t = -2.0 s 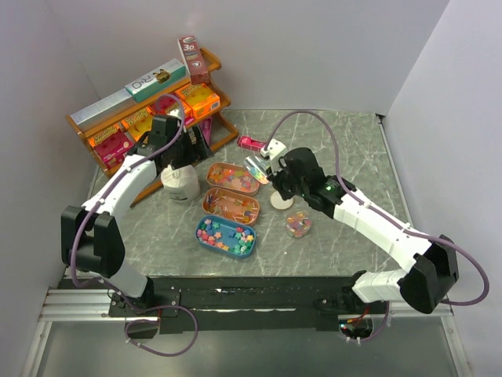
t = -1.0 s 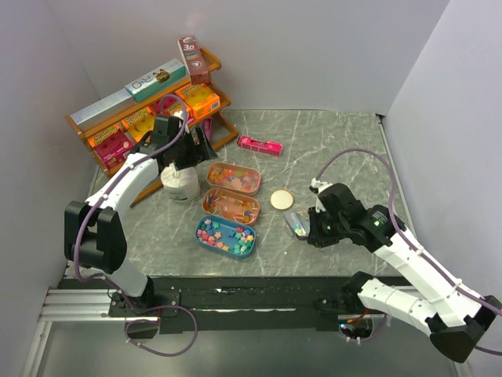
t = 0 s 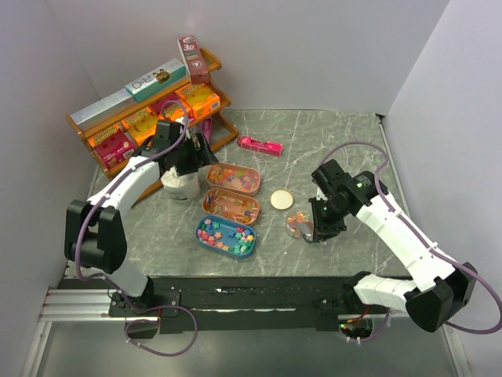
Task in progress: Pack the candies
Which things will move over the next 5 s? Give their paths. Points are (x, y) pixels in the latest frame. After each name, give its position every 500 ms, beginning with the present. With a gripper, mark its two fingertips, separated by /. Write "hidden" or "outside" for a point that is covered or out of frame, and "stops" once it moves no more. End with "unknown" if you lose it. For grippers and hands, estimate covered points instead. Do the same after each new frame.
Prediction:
metal scoop: (310, 231) (327, 201) (331, 181) (328, 185) stops
round gold lid: (282, 200) (282, 200) (282, 200) (282, 200) (282, 200) (281, 199) (280, 198) (281, 177) (285, 182) (286, 185) (288, 190)
robot's left gripper: (198, 170)/(217, 162) (195, 169)/(217, 160) (191, 162)/(213, 154) (191, 153)/(211, 145) (198, 153)/(214, 142) (213, 157)/(230, 147) (232, 164)/(250, 155) (246, 174)/(266, 168) (260, 172)/(274, 172) (272, 184)/(281, 185) (281, 192)/(283, 193)
robot's right gripper: (316, 239)/(317, 239) (330, 204)/(332, 204) (329, 185)/(331, 185) (319, 183)/(334, 185) (286, 178)/(304, 177) (287, 189)/(295, 189) (291, 198)/(291, 198) (294, 177)/(294, 177) (299, 183)/(299, 183) (297, 186)/(297, 186) (296, 184)/(320, 190)

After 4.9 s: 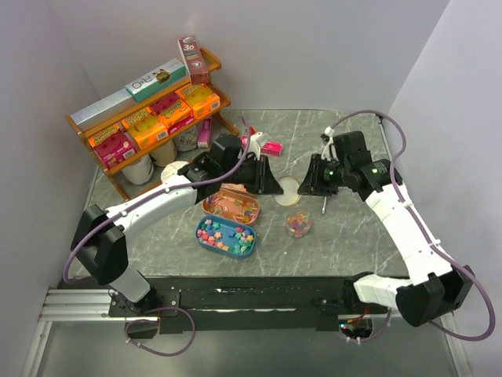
round gold lid: (287, 191) (290, 186) hidden (300, 188) (301, 190) (311, 192) (304, 191) (294, 194) (291, 197) (290, 201) (295, 196)
robot's left gripper: (281, 191)/(283, 191) (282, 185)/(285, 186) (289, 180)/(292, 183) (293, 182)/(296, 184) (296, 186)/(302, 192) (292, 184)/(310, 201) (267, 171)/(286, 182) (263, 162)/(264, 178) (284, 186)/(278, 199) (290, 192)/(288, 198) (291, 192)/(292, 194)
robot's right gripper: (299, 190)/(303, 191) (305, 163)/(326, 171) (298, 161)/(316, 171) (301, 175)/(309, 181) (301, 179)/(301, 179) (309, 176)/(309, 176) (302, 182)/(302, 182) (296, 193)/(296, 193) (299, 198)/(299, 198) (297, 199)/(297, 199) (291, 191)/(295, 192)

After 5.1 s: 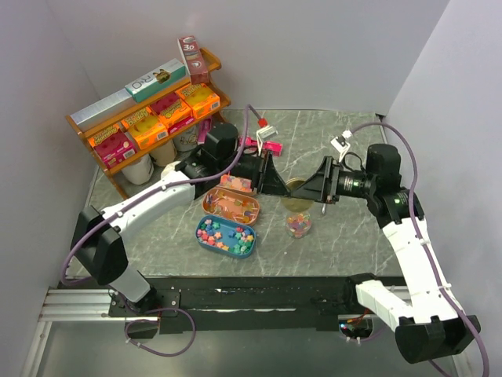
round gold lid: (296, 195) (292, 208) (293, 217) (295, 217) (297, 218) stops
robot's left gripper: (291, 194)/(291, 195) (285, 208)/(287, 208) (284, 216)/(287, 215) (285, 218)/(292, 217) (283, 219)/(292, 219) (286, 219)/(296, 220) (282, 216)/(295, 218) (279, 208)/(292, 211) (281, 211)/(290, 213) (286, 212)/(293, 214) (288, 212)/(293, 213)
robot's right gripper: (292, 192)/(297, 194) (311, 208)/(324, 215) (314, 226)/(325, 233) (313, 228)/(324, 235) (310, 224)/(320, 231) (306, 222)/(317, 228) (308, 220)/(318, 225) (311, 216)/(318, 219) (311, 217)/(316, 219) (306, 224)/(310, 225) (308, 225)/(310, 226)

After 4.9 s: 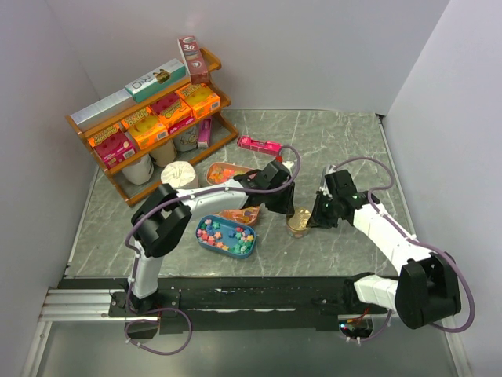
robot's left gripper: (288, 212)/(293, 213) (289, 210)/(295, 211) (280, 210)/(290, 213) (281, 218)/(294, 223) (286, 223)/(295, 227) (284, 234)/(290, 237) (275, 229)/(292, 238) (278, 220)/(294, 230) (282, 221)/(294, 228) stops

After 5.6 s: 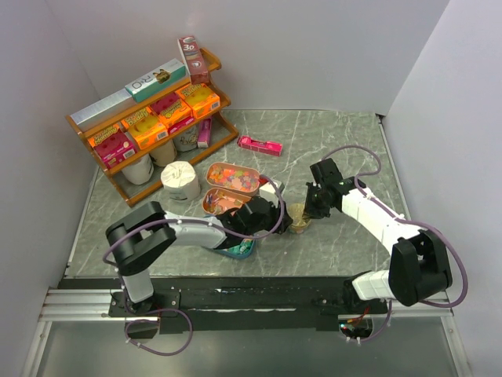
robot's left gripper: (283, 216)/(292, 220) (288, 214)/(293, 215) (291, 213)/(295, 215) (291, 213)/(295, 215) (291, 213)/(295, 215) (291, 214)/(295, 215) (292, 214)/(294, 215) (292, 214)/(294, 215) (290, 215)/(311, 227) (296, 228)/(318, 242) (292, 224)/(312, 239)
robot's right gripper: (304, 217)/(305, 217) (304, 218)/(304, 218) (315, 222)/(316, 222) (317, 226)/(317, 226) (316, 220)/(316, 220) (315, 223)/(315, 223) (315, 223)/(315, 223) (313, 221)/(315, 221) (311, 209)/(322, 212) (321, 202)/(335, 208) (321, 212)/(335, 217)

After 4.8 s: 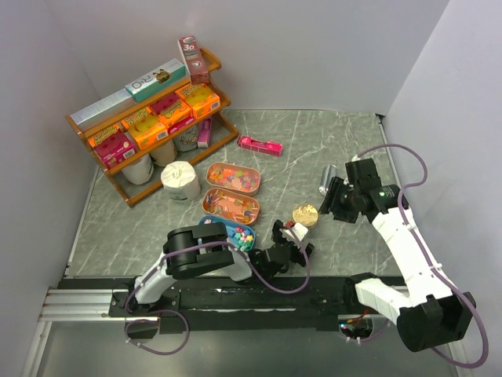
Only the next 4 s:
robot's left gripper: (291, 228)/(312, 243) (293, 215)/(314, 229) (296, 210)/(314, 224) (297, 212)/(313, 225) (296, 212)/(312, 225) (298, 210)/(313, 223) (294, 211)/(310, 224) stops
robot's right gripper: (320, 211)/(334, 216) (320, 216)/(333, 221) (317, 215)/(329, 220) (315, 205)/(321, 207) (315, 205)/(317, 206) (314, 226)/(315, 226) (321, 206)/(328, 209) (307, 199)/(315, 201) (309, 206)/(313, 207)

